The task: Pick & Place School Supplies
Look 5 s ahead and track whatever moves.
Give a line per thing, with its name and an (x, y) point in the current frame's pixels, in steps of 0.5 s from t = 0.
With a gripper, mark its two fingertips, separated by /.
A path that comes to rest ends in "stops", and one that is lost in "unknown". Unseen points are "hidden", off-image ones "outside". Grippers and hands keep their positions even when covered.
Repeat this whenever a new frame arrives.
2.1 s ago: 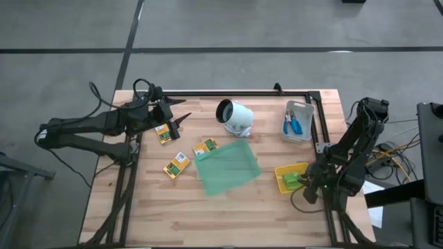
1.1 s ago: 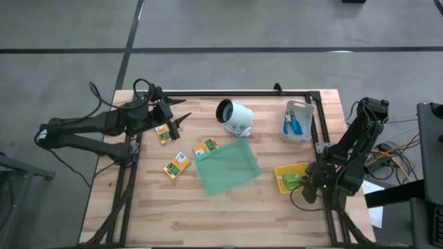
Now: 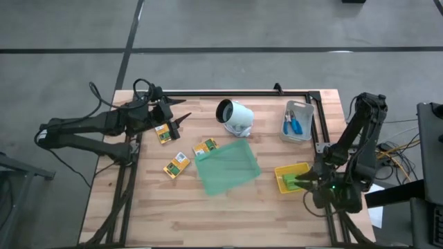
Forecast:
robot's right gripper: (295, 183)/(295, 179) (299, 181)/(298, 175) (303, 186)/(301, 179) (300, 184)/(297, 178) (273, 169)/(271, 163) (239, 148)/(239, 143) (222, 142)/(222, 138) (221, 131)/(220, 127) (216, 128)/(216, 125) (209, 130)/(209, 126) (214, 128)/(214, 125)

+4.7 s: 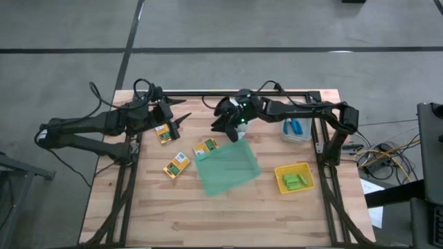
translucent green tray: (227, 167) (227, 167) (227, 167) (227, 167) (227, 167) (227, 167) (227, 167) (227, 167) (229, 173) (233, 185) (234, 187)
robot's right gripper: (212, 129)/(212, 126) (214, 129)/(214, 125) (218, 136)/(216, 131) (225, 148)/(223, 144) (239, 173)/(237, 170) (241, 185)/(238, 180) (245, 185)/(240, 178) (248, 185)/(244, 179) (248, 186)/(246, 184) (254, 199)/(253, 198) (248, 193)/(247, 192)

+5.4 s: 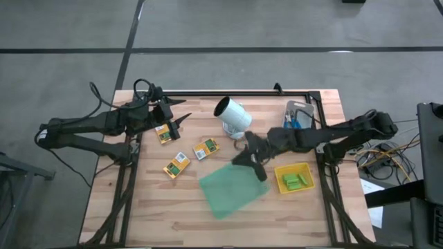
white desk lamp: (233, 116) (233, 116) (233, 116) (233, 116) (233, 116) (231, 111) (229, 105) stops
robot's right gripper: (233, 164)/(233, 163) (222, 155)/(222, 154) (239, 146)/(241, 144) (241, 137)/(244, 135) (238, 143)/(241, 140) (239, 135)/(242, 132) (241, 120)/(244, 118) (238, 120)/(241, 118) (229, 135)/(231, 133) (226, 145)/(228, 141) (223, 147)/(225, 141)

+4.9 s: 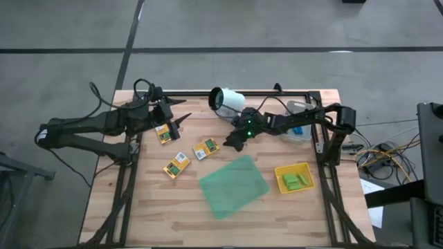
robot's right gripper: (223, 145)/(225, 140) (222, 148)/(224, 142) (222, 147)/(224, 141) (224, 146)/(225, 138) (225, 144)/(226, 135) (224, 147)/(224, 138) (219, 150)/(219, 143) stops

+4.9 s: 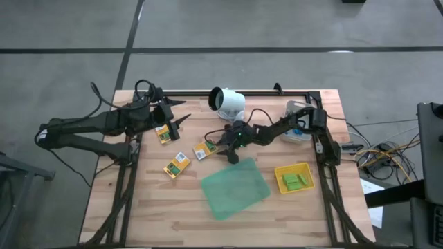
robot's right gripper: (217, 153)/(216, 145) (217, 150)/(217, 142) (218, 151)/(218, 143) (218, 151)/(217, 142) (222, 149)/(220, 140) (219, 149)/(218, 140) (219, 145)/(218, 136) (218, 146)/(217, 137) (218, 145)/(218, 141) stops

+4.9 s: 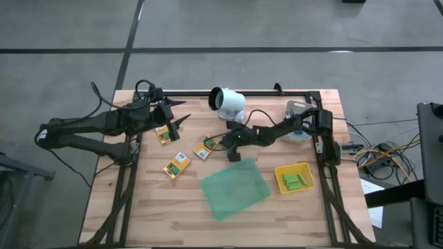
yellow crayon box: (206, 147) (206, 147) (205, 147) (209, 147) (222, 148) (234, 147) stops
robot's right gripper: (220, 143)/(220, 143) (217, 143)/(217, 143) (209, 148)/(209, 148) (212, 150)/(212, 149) (228, 151)/(228, 151) (236, 145)/(236, 145) (246, 134)/(246, 134) (251, 141)/(251, 137) (247, 142)/(246, 137) stops

